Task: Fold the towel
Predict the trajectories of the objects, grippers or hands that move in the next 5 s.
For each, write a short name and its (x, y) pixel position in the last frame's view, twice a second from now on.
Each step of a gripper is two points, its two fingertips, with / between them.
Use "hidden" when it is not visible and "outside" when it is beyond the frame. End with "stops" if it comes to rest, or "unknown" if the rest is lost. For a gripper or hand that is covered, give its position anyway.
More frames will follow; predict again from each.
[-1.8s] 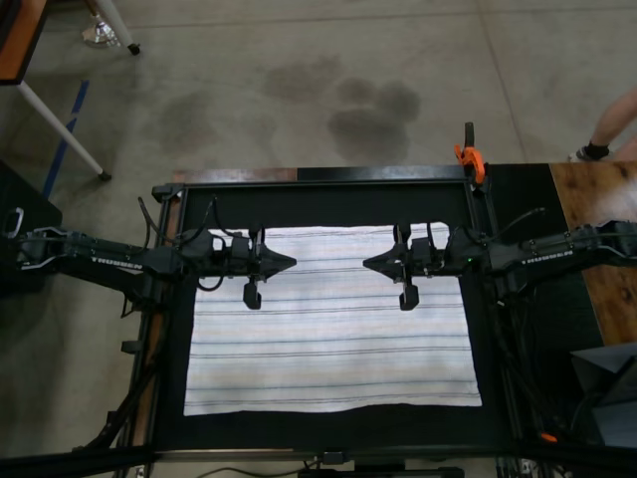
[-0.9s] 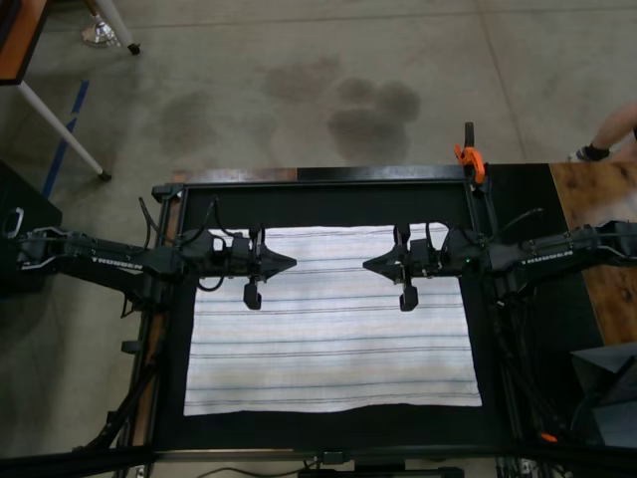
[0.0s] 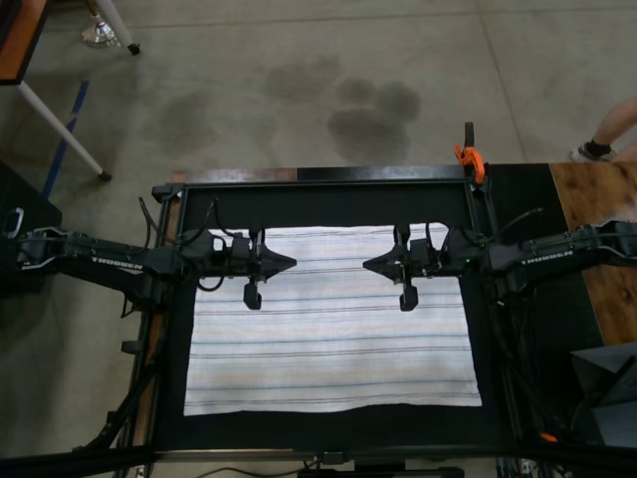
left gripper: (297, 261)/(297, 263) (297, 261)/(297, 263) (297, 264)/(297, 266) (307, 246)/(307, 249) (320, 242)/(320, 245) (317, 249)/(317, 252) (296, 246)/(296, 249) (249, 243)/(250, 246) (220, 247)/(222, 248) (208, 242)/(216, 245) (201, 235)/(214, 241)
right gripper: (363, 263)/(363, 266) (355, 279)/(356, 282) (346, 332)/(347, 335) (318, 354)/(320, 356) (325, 370)/(326, 373) (330, 386)/(331, 389) stops

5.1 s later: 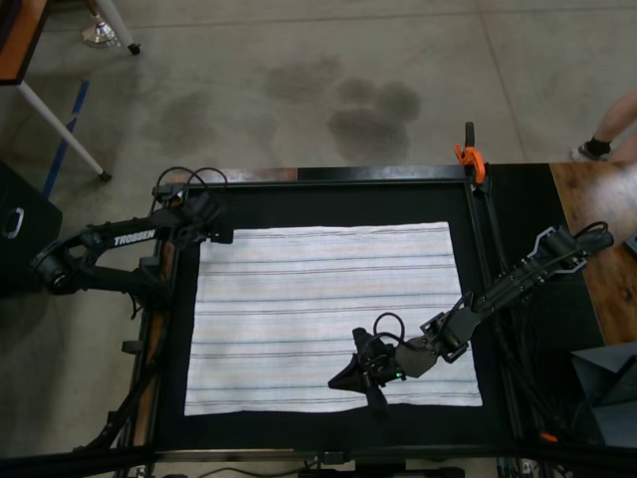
white striped towel: (329, 319) (329, 319) (329, 319) (329, 319) (329, 319) (329, 319) (331, 319) (335, 320) (338, 321) (352, 321) (366, 320)
left gripper: (199, 234)/(214, 240) (198, 234)/(214, 242) (198, 233)/(213, 240) (202, 234)/(211, 240) (203, 235)/(210, 240) (205, 237)/(209, 239) (219, 236)/(222, 239) (243, 235)/(245, 238) (267, 234)/(268, 237) (308, 240)/(309, 243) (352, 235)/(352, 238)
right gripper: (328, 383)/(329, 386) (328, 383)/(329, 386) (328, 383)/(329, 386) (327, 384)/(328, 387) (327, 384)/(328, 387) (327, 384)/(328, 387) (326, 381)/(327, 384) (325, 375)/(326, 378) (323, 369)/(324, 372) (322, 366)/(323, 369) (325, 373)/(326, 376)

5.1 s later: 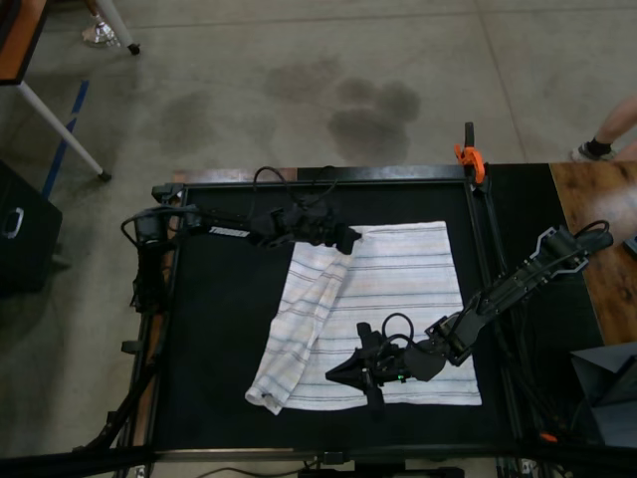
left gripper: (361, 234)/(361, 237) (369, 232)/(369, 236) (376, 230)/(377, 234) (359, 230)/(361, 237) (342, 229)/(346, 239) (318, 258)/(314, 268) (309, 272)/(301, 285) stops
right gripper: (325, 374)/(326, 377) (325, 374)/(326, 377) (324, 374)/(325, 377) (340, 344)/(341, 351) (355, 314)/(356, 325) (374, 283)/(378, 295) (385, 263)/(389, 274) (389, 249)/(394, 260) stops

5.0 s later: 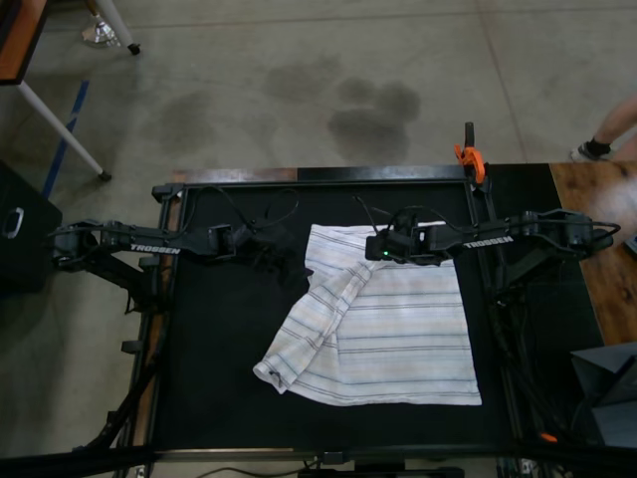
right gripper: (390, 244)/(397, 256) (392, 245)/(399, 256) (395, 246)/(401, 257) (397, 248)/(403, 259) (398, 250)/(404, 262) (400, 258)/(404, 266) (400, 261)/(403, 266) (400, 261)/(402, 264) (401, 249)/(403, 252) (411, 241)/(413, 244) (423, 234)/(425, 237)

